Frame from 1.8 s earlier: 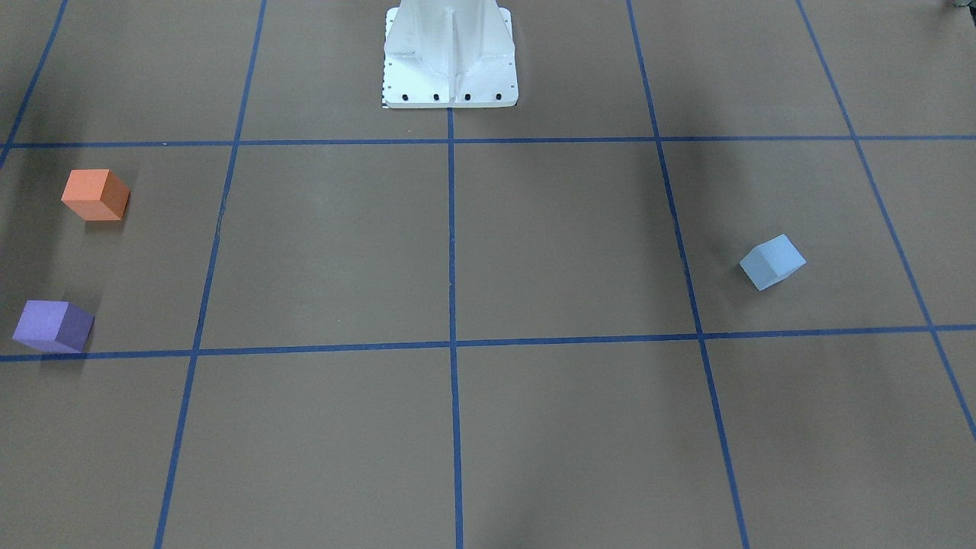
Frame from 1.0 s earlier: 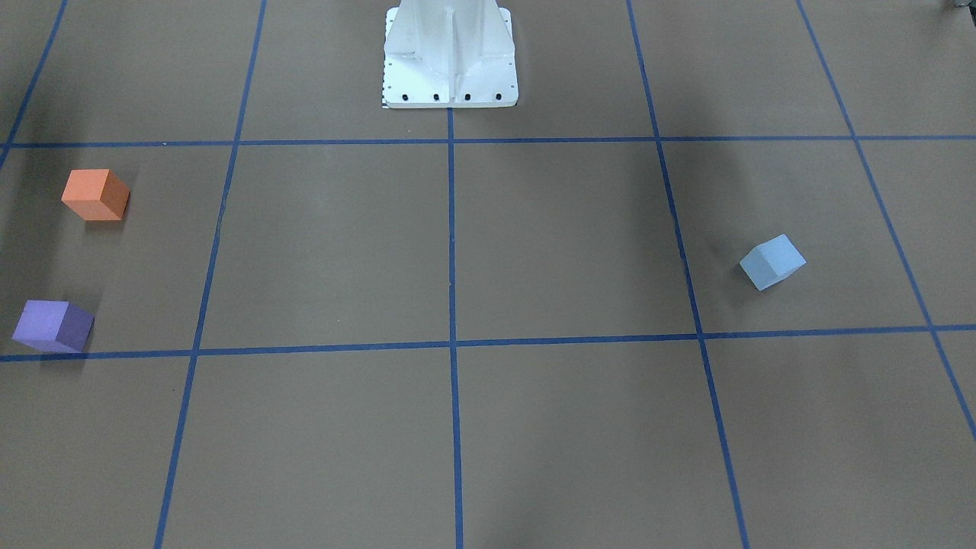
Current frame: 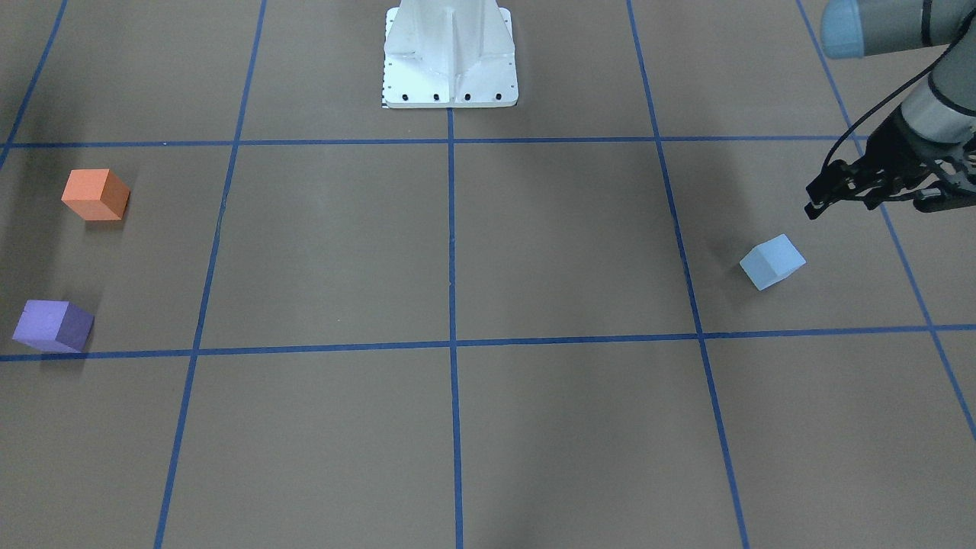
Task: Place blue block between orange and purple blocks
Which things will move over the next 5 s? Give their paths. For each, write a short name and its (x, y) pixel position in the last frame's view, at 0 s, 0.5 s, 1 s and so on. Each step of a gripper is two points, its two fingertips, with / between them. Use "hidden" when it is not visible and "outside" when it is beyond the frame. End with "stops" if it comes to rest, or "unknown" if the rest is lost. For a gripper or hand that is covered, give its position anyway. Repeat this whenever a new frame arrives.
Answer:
light blue block: (773, 262) (773, 262) (773, 262) (774, 258) (776, 249) (777, 240) (699, 222) (599, 202) (522, 197) (490, 220) (458, 244)
robot's left gripper: (868, 206)/(813, 214) (820, 241)/(773, 255) (808, 254)/(762, 268) (803, 248)/(758, 262) (791, 251)/(758, 261) (786, 238)/(759, 245) (770, 192)/(739, 198) (638, 176)/(604, 179) (514, 189)/(481, 190) (461, 229)/(430, 230) (461, 246)/(432, 247)

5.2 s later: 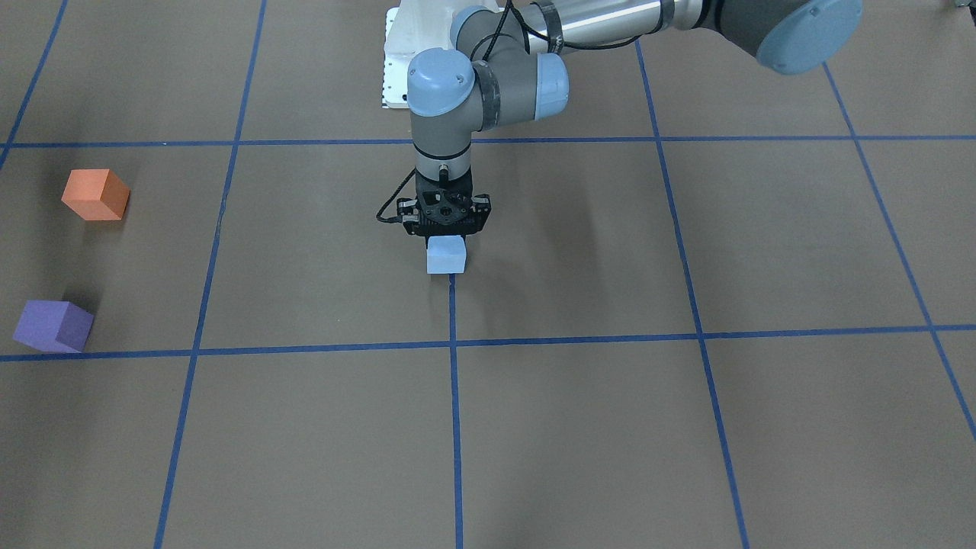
light blue block: (445, 253) (445, 253) (445, 253) (445, 253) (445, 253) (445, 253) (445, 253) (445, 253) (445, 252) (403, 247) (222, 234)
robot's left gripper: (463, 246)/(430, 247) (463, 240)/(410, 241) (476, 234)/(419, 235) (582, 233)/(524, 238) (724, 223)/(663, 225) (870, 215)/(801, 213) (898, 214)/(829, 213) (902, 216)/(833, 215) (902, 216)/(833, 215) (912, 220)/(842, 215) outside/(908, 206)
robot's right gripper: outside (72, 158)/outside (221, 138)/(143, 144) (373, 141)/(297, 146) (460, 194)/(393, 199) (492, 240)/(433, 245) (486, 248)/(431, 252) (479, 247)/(426, 251) (470, 248)/(434, 251) (454, 246)/(419, 249) (276, 236)/(234, 240)

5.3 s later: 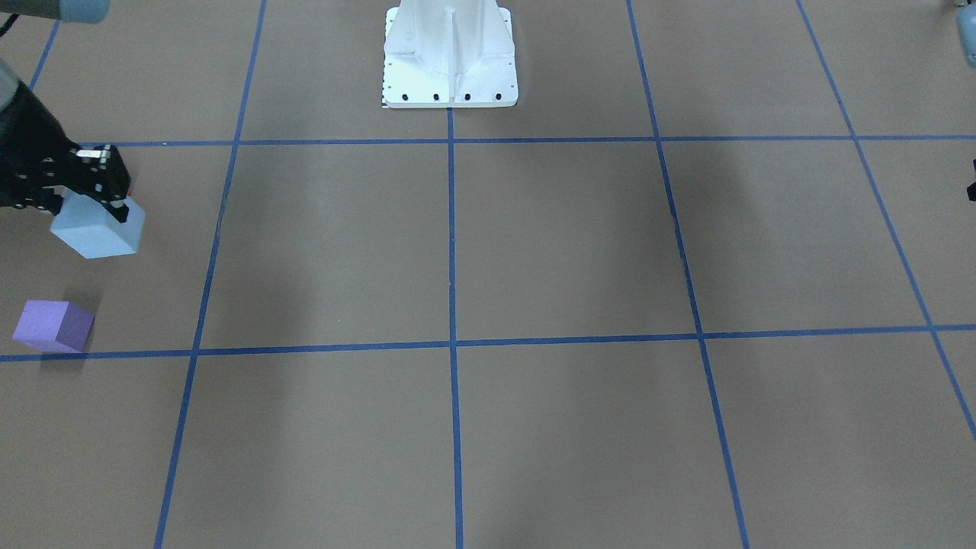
light blue block: (98, 226) (47, 235) (24, 243) (50, 250) (63, 252) (75, 253) stops
robot's left gripper: outside/(974, 196) outside stops
robot's right gripper: (131, 223)/(87, 228) (46, 219)/(3, 223) (49, 243)/(11, 247) (84, 251)/(48, 253) (92, 252)/(57, 253) (105, 254)/(70, 255) (110, 254)/(74, 257) (113, 252)/(65, 254) (105, 242)/(44, 246) outside outside

